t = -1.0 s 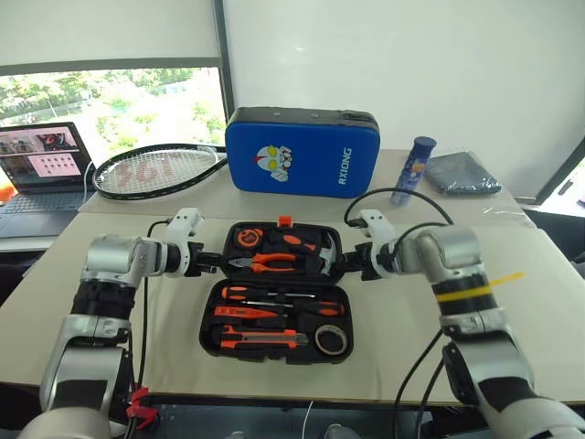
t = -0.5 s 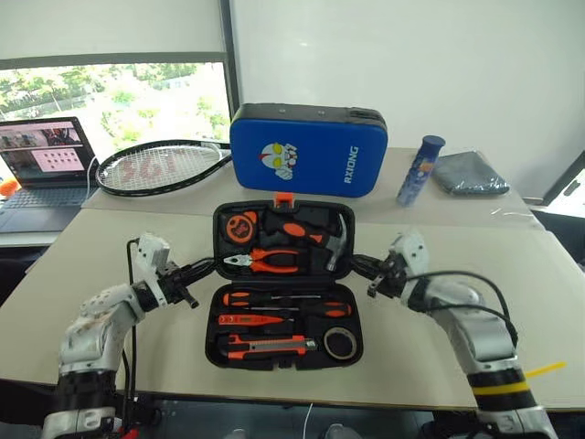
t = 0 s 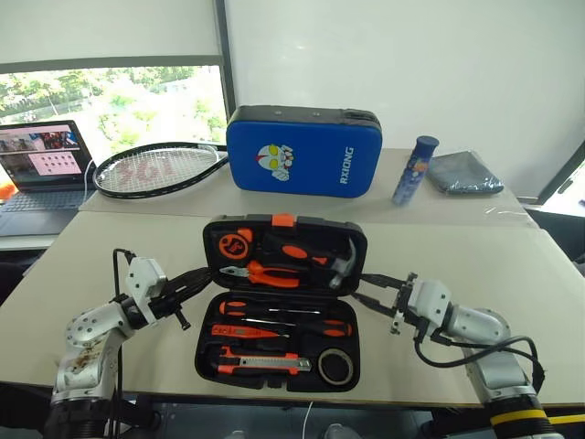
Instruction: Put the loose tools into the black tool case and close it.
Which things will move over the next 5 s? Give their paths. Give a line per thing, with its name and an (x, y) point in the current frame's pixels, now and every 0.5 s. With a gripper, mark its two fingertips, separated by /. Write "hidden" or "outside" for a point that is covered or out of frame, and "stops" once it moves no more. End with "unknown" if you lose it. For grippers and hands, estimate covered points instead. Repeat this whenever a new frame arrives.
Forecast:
black tool case: (281, 303) (276, 309) (271, 331) (272, 339) (275, 332) (287, 308) (290, 300) (292, 294) stops
left gripper: (211, 268)/(214, 273) (206, 265)/(224, 298) (189, 290)/(199, 333) (186, 315)/(188, 348) (195, 330)/(196, 343) (221, 318)/(221, 322) (242, 288)/(242, 293) (275, 268)/(275, 271) (286, 270)/(286, 273) (294, 272)/(294, 275) (287, 273)/(287, 276)
right gripper: (360, 276)/(351, 294) (358, 278)/(346, 320) (366, 298)/(362, 342) (366, 312)/(366, 344) (357, 317)/(357, 329) (355, 302)/(355, 307) (356, 322)/(356, 325) (338, 340)/(338, 343) (322, 335)/(322, 337) (308, 329)/(308, 332) (312, 324)/(312, 328)

